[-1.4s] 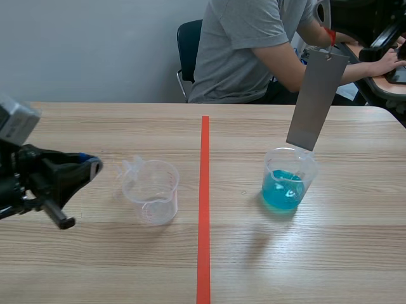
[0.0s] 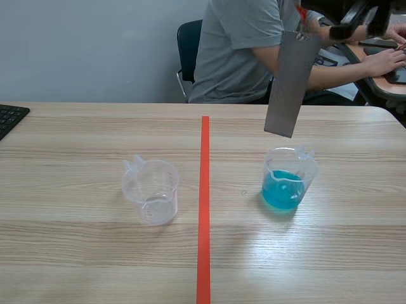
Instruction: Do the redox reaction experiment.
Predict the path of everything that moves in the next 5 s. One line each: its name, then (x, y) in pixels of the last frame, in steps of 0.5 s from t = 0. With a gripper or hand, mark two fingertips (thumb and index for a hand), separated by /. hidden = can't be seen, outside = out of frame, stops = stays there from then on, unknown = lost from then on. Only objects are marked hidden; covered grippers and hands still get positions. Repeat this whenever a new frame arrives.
metal strip with red tag: (291, 81) (215, 78) (152, 97) (124, 116) (133, 121) (142, 135) (151, 152) (151, 168) (136, 185) (129, 195) (129, 195)
human hand on the left: (393, 50)/(405, 51) outside outside outside outside outside outside (388, 49)/(398, 52) (388, 50)/(399, 52) (390, 50)/(402, 52) (384, 52)/(397, 53)
robot's right gripper: outside outside (100, 8)/(101, 7) (78, 32)/(79, 30) (88, 45)/(89, 43) (107, 73)/(108, 72) (130, 105)/(131, 104) (123, 118)/(124, 116) (83, 168)/(110, 114) (60, 174)/(100, 122) (129, 156)/(179, 101)

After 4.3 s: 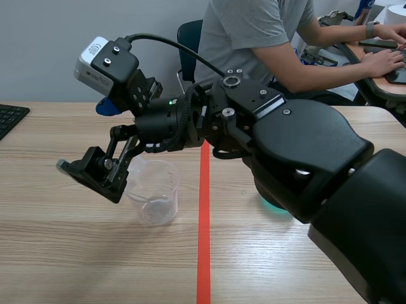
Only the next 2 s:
human hand on the left: (389, 50)/(401, 52) (390, 51)/(404, 52) (363, 55)/(375, 56) (321, 45)/(332, 39) (176, 80)/(160, 85)
human hand on the right: (404, 42)/(405, 34) (404, 41)/(405, 33) (393, 17)/(404, 18) (295, 85)/(307, 91) outside
robot's left gripper: outside outside outside outside outside/(14, 202)
robot's right gripper: (64, 164)/(99, 112) (88, 163)/(136, 108) (199, 154)/(251, 104) (267, 168)/(324, 118) (297, 167)/(356, 115)

